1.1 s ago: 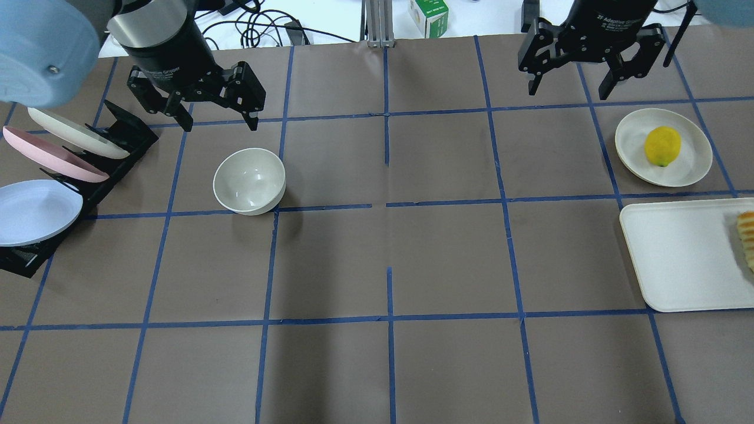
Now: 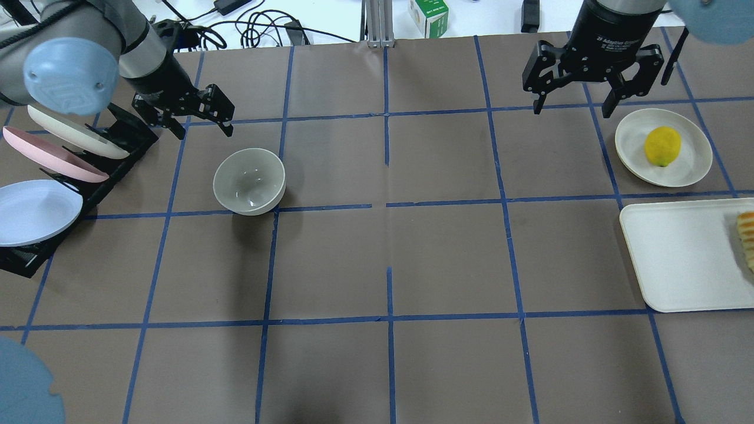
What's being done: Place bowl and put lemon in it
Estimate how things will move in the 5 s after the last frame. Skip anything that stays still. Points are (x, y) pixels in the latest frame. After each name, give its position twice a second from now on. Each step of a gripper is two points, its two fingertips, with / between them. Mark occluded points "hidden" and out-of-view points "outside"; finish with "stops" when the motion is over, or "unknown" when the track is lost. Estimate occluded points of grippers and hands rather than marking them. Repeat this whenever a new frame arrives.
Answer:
white bowl: (249, 181) (249, 181) (249, 181) (249, 181) (250, 179) (252, 171) (306, 164) (369, 169) (374, 175) (379, 181) (382, 185)
yellow lemon: (662, 146) (662, 146) (662, 146) (662, 146) (662, 146) (663, 145) (683, 132) (703, 116) (625, 115) (546, 113) (479, 121)
robot's left gripper: (185, 136)/(229, 133) (194, 170)/(232, 167) (202, 184)/(239, 181) (211, 186)/(238, 184) (226, 186)/(227, 186) (225, 178)/(225, 178) (282, 172)/(282, 172) (346, 183)/(346, 183) (351, 192)/(354, 191) (312, 162)/(346, 155) (234, 142)/(284, 139)
robot's right gripper: (539, 110)/(602, 114) (588, 105)/(644, 108) (637, 123)/(683, 123) (652, 139)/(695, 140) (644, 149)/(685, 151) (644, 148)/(681, 151) (663, 134)/(695, 137) (678, 113)/(720, 119) (590, 107)/(633, 114) (536, 108)/(577, 113) (440, 121)/(476, 126)

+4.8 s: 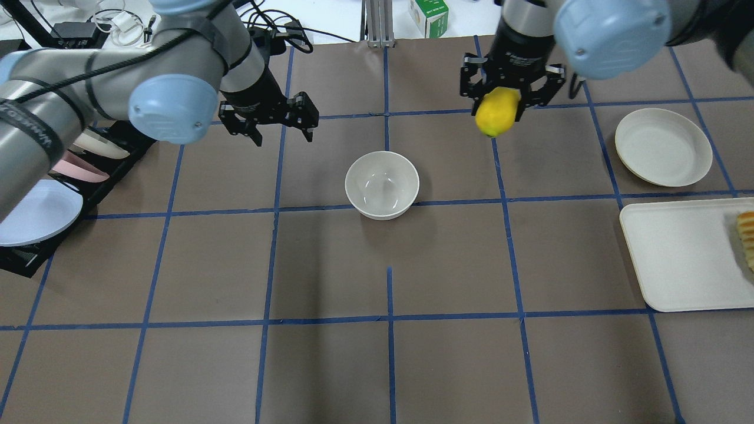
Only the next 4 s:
yellow lemon: (497, 112) (448, 135) (400, 158) (385, 174) (382, 185) stops
robot's left gripper: (264, 143)/(309, 138) (203, 138)/(258, 135) (196, 139)/(253, 136) stops
robot's right gripper: (477, 113)/(515, 118) (403, 140)/(437, 145) (370, 166)/(401, 168) (368, 179)/(398, 180) (368, 188)/(398, 189) (365, 191)/(400, 192) (371, 172)/(416, 173) (441, 135)/(493, 135) (487, 128)/(542, 132)

